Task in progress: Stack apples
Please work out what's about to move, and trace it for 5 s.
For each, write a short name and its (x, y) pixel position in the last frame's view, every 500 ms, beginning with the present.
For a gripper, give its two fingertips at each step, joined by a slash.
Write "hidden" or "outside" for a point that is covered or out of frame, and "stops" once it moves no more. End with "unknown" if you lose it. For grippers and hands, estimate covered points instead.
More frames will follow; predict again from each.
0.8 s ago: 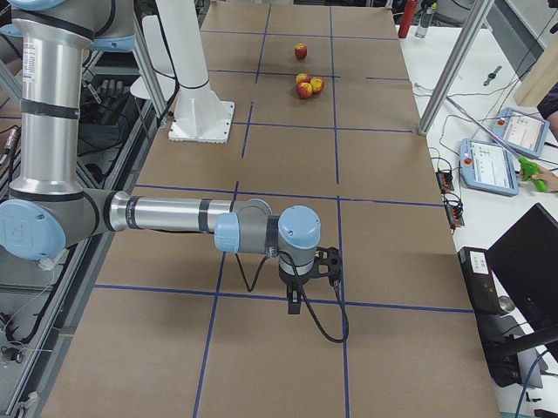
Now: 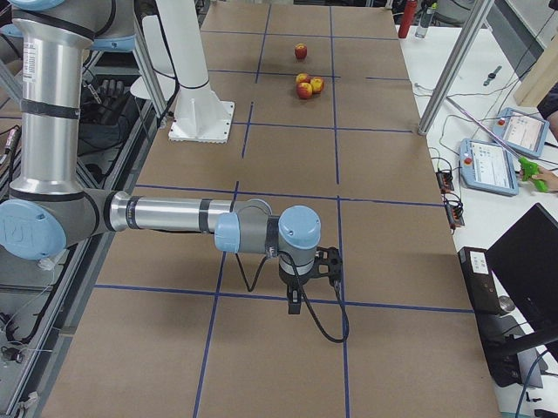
red apple: (301, 51) (301, 51) (301, 51) (301, 51) (304, 55) (308, 59) (311, 63) (310, 68) (308, 74) stops
robot's left gripper: outside/(316, 6) (312, 34)/(311, 40) (306, 46)/(306, 53) (304, 50)/(303, 58) (301, 54)/(301, 62) (306, 57)/(306, 63) (314, 63)/(314, 68) (309, 76)/(309, 83) (308, 77)/(308, 84) (307, 77)/(307, 84) (311, 65)/(312, 73)

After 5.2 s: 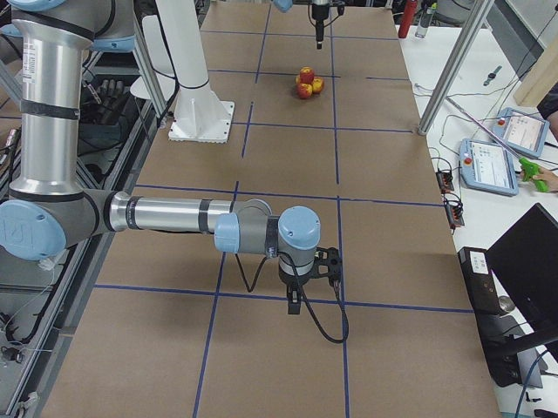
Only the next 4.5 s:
robot's left gripper: (320, 45)/(320, 52) (324, 13)/(321, 21) outside outside outside outside outside stops

